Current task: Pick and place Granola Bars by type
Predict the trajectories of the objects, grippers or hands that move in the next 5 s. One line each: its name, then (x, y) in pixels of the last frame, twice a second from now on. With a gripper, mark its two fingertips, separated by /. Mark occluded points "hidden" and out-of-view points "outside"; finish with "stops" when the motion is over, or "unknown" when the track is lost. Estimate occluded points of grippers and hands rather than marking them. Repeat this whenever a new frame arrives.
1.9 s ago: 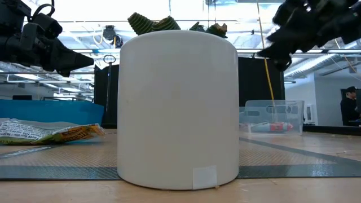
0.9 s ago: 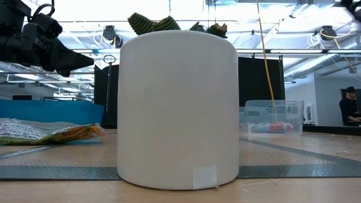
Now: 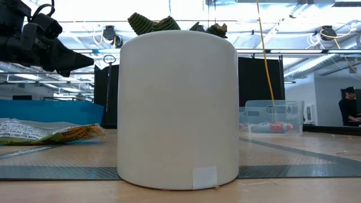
robot's right gripper: outside outside outside (312, 64)/(312, 64) (313, 59)/(313, 59) (300, 67)/(300, 67) (288, 66)/(288, 66) (313, 80)/(313, 80) outside outside outside

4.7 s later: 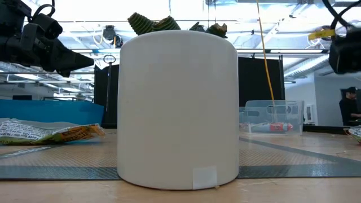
red and green granola bar: (358, 134) (349, 135) (340, 136) (341, 136) (344, 135) (344, 135) (344, 135) (344, 135) (344, 135) (344, 133) (340, 116)
robot's right gripper: outside outside outside (354, 75)/(353, 85) (352, 88)/(352, 92) (349, 103)/(349, 105) (360, 101)/(358, 109) (345, 116)/(346, 128) (344, 123)/(346, 131) (349, 126)/(349, 127) (344, 103)/(344, 103)

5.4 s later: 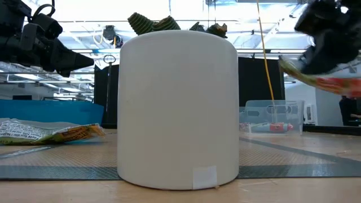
red and green granola bar: (322, 79) (311, 58) (319, 39) (305, 40) (272, 48) (261, 49) (261, 53) (262, 67) (264, 82) (266, 91) (268, 94)
robot's right gripper: (297, 66)/(296, 66) (280, 42)/(280, 42) (315, 14)/(315, 15) (287, 31)/(287, 32) (264, 40)/(264, 40) (260, 44)/(260, 44) (262, 51)/(262, 51) (262, 65)/(262, 65) (262, 85)/(263, 85) (263, 89)/(263, 89) (262, 92)/(262, 93)

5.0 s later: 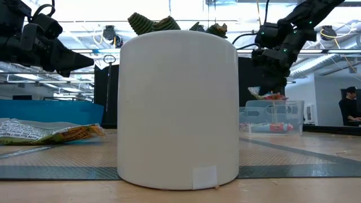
red and green granola bar: (268, 94) (276, 87) (267, 95) (265, 96) (265, 102) (270, 111) (267, 108) (266, 117) (269, 122) stops
robot's right gripper: (262, 92)/(262, 93) (268, 85)/(268, 85) (262, 94)/(263, 94) (260, 93)/(260, 93) (263, 98)/(263, 98) (268, 106)/(268, 106) (262, 104)/(263, 104) (260, 103)/(262, 103) (259, 102)/(261, 102) (258, 67)/(259, 70) (271, 49)/(269, 54)

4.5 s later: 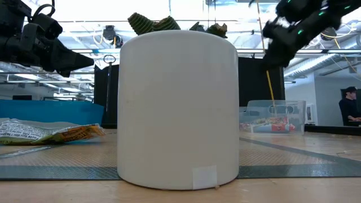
robot's right gripper: (258, 67)/(259, 70) (271, 49)/(269, 54) (277, 40)/(273, 45) (281, 42)/(277, 45) (291, 28)/(286, 31) (295, 28)/(290, 32) (296, 33)/(290, 37) (303, 34)/(296, 38) (305, 39)/(297, 43) stops

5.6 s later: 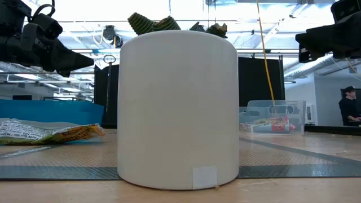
robot's left gripper: (94, 62)/(93, 61) (94, 56)/(93, 54) (97, 50)/(97, 49) (133, 47)/(134, 46) (164, 76)/(165, 76) (168, 104)/(170, 104) (166, 118)/(169, 117) (164, 117)/(170, 116) (162, 126)/(168, 126) stops

